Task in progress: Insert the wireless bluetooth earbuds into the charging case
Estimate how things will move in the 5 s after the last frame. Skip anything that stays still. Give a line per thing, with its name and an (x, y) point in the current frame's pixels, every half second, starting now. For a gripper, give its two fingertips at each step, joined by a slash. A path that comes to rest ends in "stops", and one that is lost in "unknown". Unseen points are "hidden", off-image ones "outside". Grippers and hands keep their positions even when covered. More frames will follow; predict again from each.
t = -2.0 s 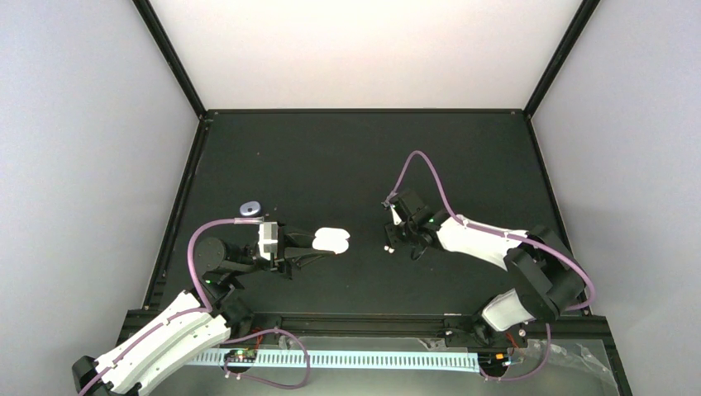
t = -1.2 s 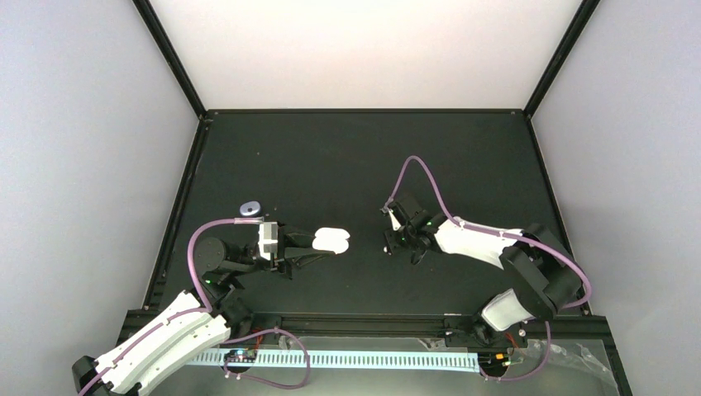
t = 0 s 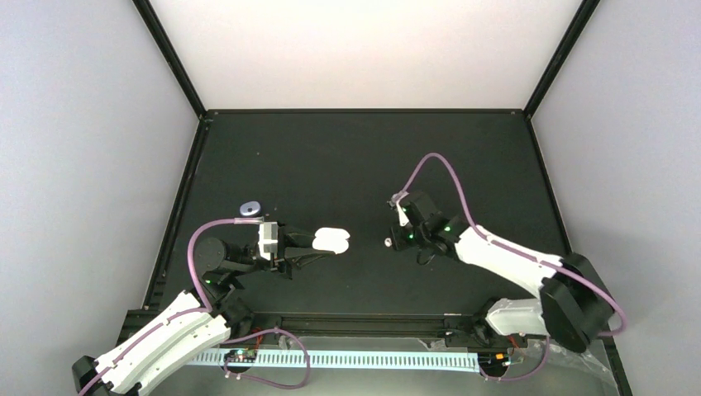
white earbud: (388, 242) (392, 251) (392, 255) (391, 256) (389, 251) (392, 242) (390, 240) (384, 245) stops
right gripper: (391, 235)/(395, 249) (396, 238)/(399, 252) (396, 242)/(399, 255) (393, 246)/(397, 259) (392, 244)/(394, 256) (395, 238)/(397, 248) (391, 234)/(393, 244) (387, 227)/(391, 240) (375, 239)/(382, 249) stops

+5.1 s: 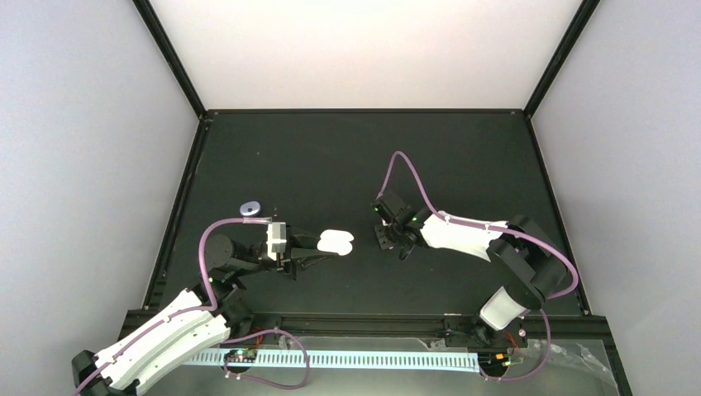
white earbud: (387, 245) (390, 245) (394, 216) (392, 246) (344, 256) hidden hidden hidden hidden hidden hidden
right gripper: (380, 242)/(387, 249) (384, 242)/(391, 249) (394, 213)/(398, 220) (394, 241)/(397, 248) (344, 250)/(347, 258) (330, 245)/(331, 253) (329, 247)/(330, 255) (326, 250)/(327, 257) (325, 251)/(327, 259) (336, 248)/(336, 257) (348, 235)/(350, 242)

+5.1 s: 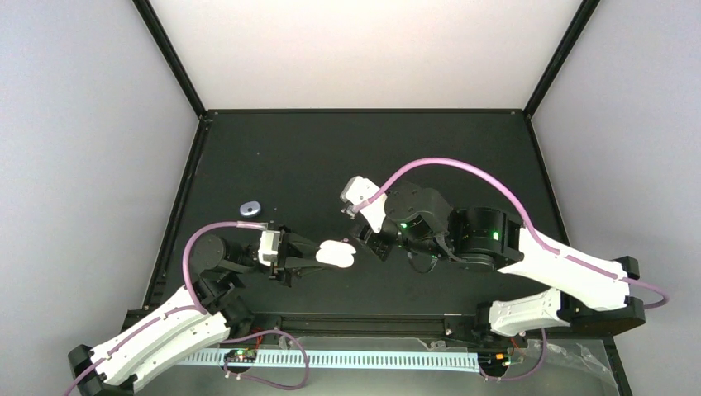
white charging case: (336, 254) (335, 257) (337, 226) (337, 180) (332, 182) stops
purple charging case: (250, 208) (250, 208) (250, 208) (250, 208) (250, 208) (250, 208) (250, 208) (250, 208) (250, 208) (251, 209) (265, 216)
left gripper: (334, 251)/(337, 266) (334, 251)/(337, 266) (335, 220)/(340, 233) (334, 174)/(342, 184) (331, 174)/(337, 183) (335, 176)/(340, 185) (306, 170)/(313, 183) (277, 184)/(272, 199) (259, 201)/(244, 216) (258, 203)/(247, 216) (272, 209)/(263, 222)
right gripper: (350, 231)/(354, 237) (341, 241)/(343, 246) (358, 233)/(361, 239) (388, 229)/(392, 235) (394, 240)/(398, 246) (396, 240)/(401, 246) (399, 238)/(403, 244) (397, 239)/(401, 246) (396, 240)/(400, 247) (398, 237)/(402, 244) (395, 234)/(399, 241)

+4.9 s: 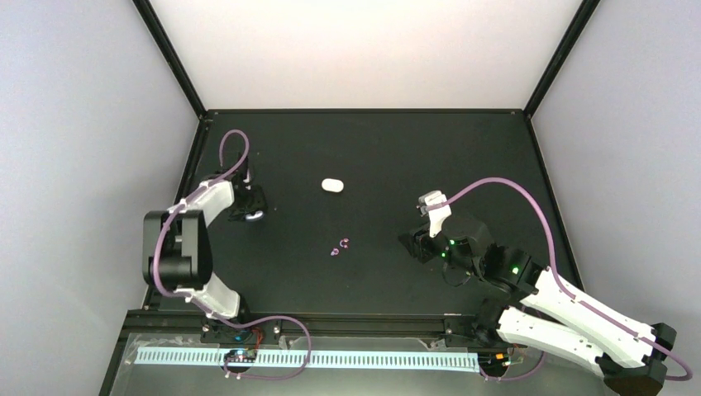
purple charging case: (254, 213) (308, 227) (351, 236) (358, 235) (365, 233) (372, 226) (385, 242) (387, 250) (388, 258) (389, 265) (391, 264)
left gripper: (262, 207)/(251, 219) (311, 220)/(313, 234) (350, 228)/(360, 245) (356, 227)/(367, 246) (362, 226)/(373, 246) (351, 231)/(371, 258) (368, 248)/(373, 280) (374, 250)/(379, 280) (380, 252)/(385, 278) (385, 254)/(390, 277) (385, 253)/(391, 276)
right gripper: (399, 236)/(403, 243) (381, 224)/(382, 232) (364, 218)/(362, 227) (363, 218)/(363, 232) (361, 219)/(364, 237) (371, 218)/(367, 230) (388, 233)/(383, 248) (390, 241)/(386, 256) (391, 248)/(388, 264) (392, 254)/(390, 270) (394, 253)/(392, 270)

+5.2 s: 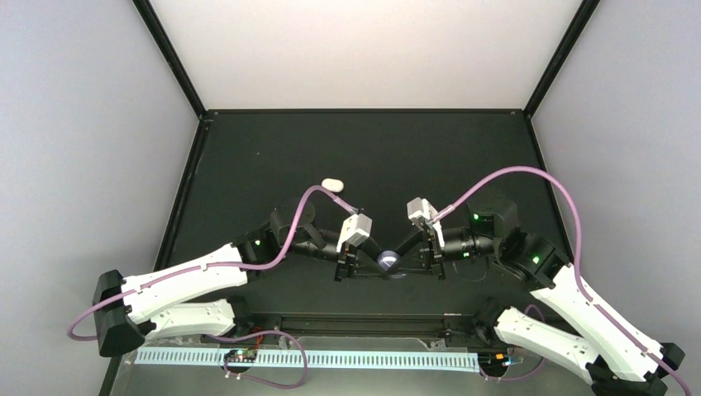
purple charging case: (391, 264) (392, 260) (393, 260) (393, 258) (393, 255) (393, 253) (393, 253) (392, 250) stops
right gripper: (394, 253)/(392, 270) (396, 249)/(393, 267) (397, 248)/(394, 266) (398, 246)/(395, 264) (398, 243)/(397, 261) (399, 241)/(398, 259) (398, 237)/(397, 258) (400, 227)/(397, 251) (405, 221)/(398, 241) (400, 227)/(396, 241) (395, 233)/(394, 242)

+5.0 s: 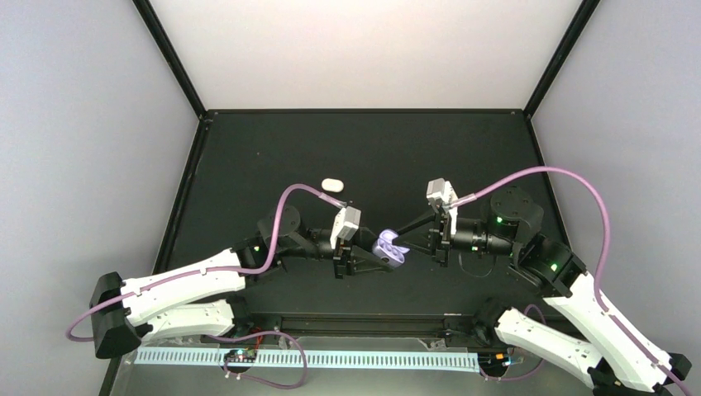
purple charging case: (390, 248) (397, 248) (403, 247) (404, 247) (405, 246) (388, 240) (350, 229) (319, 235) (305, 239) stops
left gripper: (381, 241)/(389, 267) (385, 237)/(392, 269) (390, 235)/(396, 270) (394, 237)/(400, 264) (398, 238)/(403, 259) (382, 235)/(388, 253) (346, 228)/(353, 242) (315, 236)/(323, 250) (302, 240)/(309, 254) stops
right gripper: (395, 233)/(394, 242) (403, 232)/(401, 241) (409, 231)/(406, 240) (409, 231)/(407, 240) (410, 231)/(407, 240) (410, 223)/(404, 238) (408, 210)/(394, 235) (356, 234)/(352, 250) (329, 243)/(332, 255) (324, 241)/(330, 252) (324, 251)/(332, 258)

